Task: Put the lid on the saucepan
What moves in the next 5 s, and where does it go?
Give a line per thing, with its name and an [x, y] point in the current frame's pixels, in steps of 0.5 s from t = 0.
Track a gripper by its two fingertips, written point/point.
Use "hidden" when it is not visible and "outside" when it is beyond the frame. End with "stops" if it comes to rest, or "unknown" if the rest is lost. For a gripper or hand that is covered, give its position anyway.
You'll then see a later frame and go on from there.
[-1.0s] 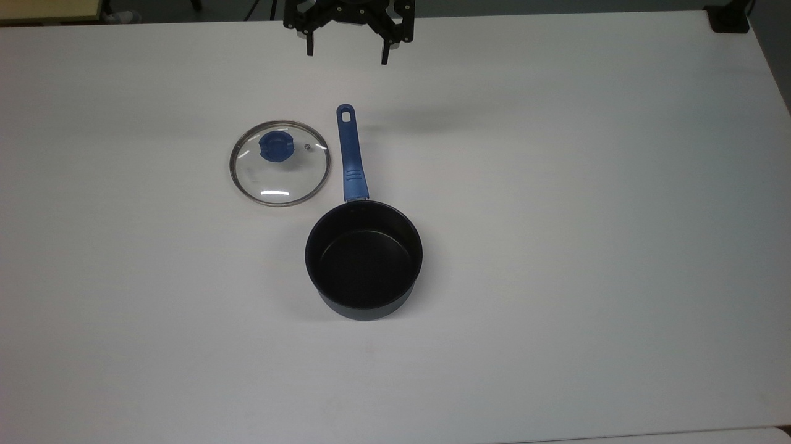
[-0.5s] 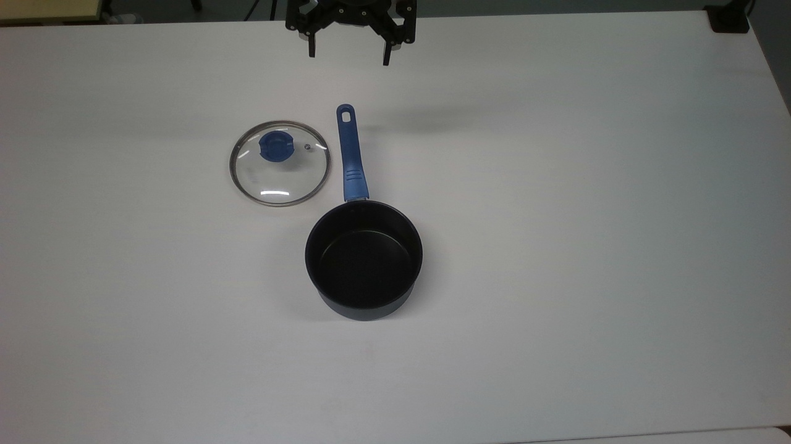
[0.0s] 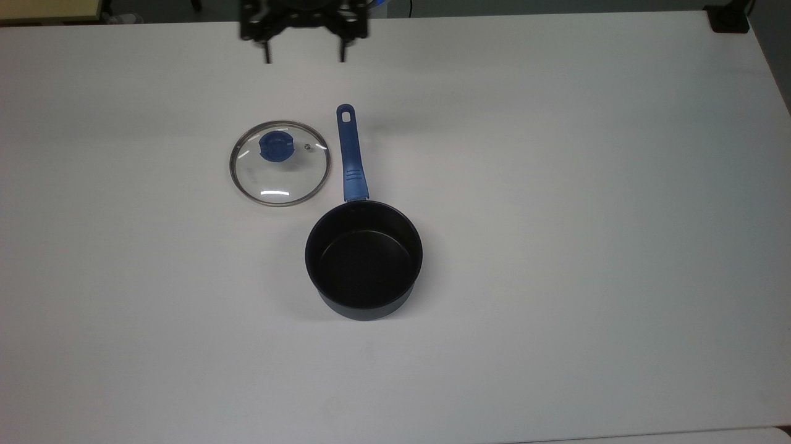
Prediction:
glass lid with blue knob: [281, 163] [281, 163] [281, 163] [281, 163] [279, 163] [263, 163] [260, 184] [338, 229] [356, 239] [363, 246] [367, 247]
black robot gripper: [268, 62]/[342, 60] [234, 89]/[297, 73] [245, 134]/[300, 118] [243, 148]/[297, 136] [252, 158]/[296, 149] [238, 153]/[282, 147] [234, 169]/[280, 168] [314, 213]/[362, 210] [331, 222]/[377, 220] [337, 228]/[386, 226] [326, 226]/[397, 226]

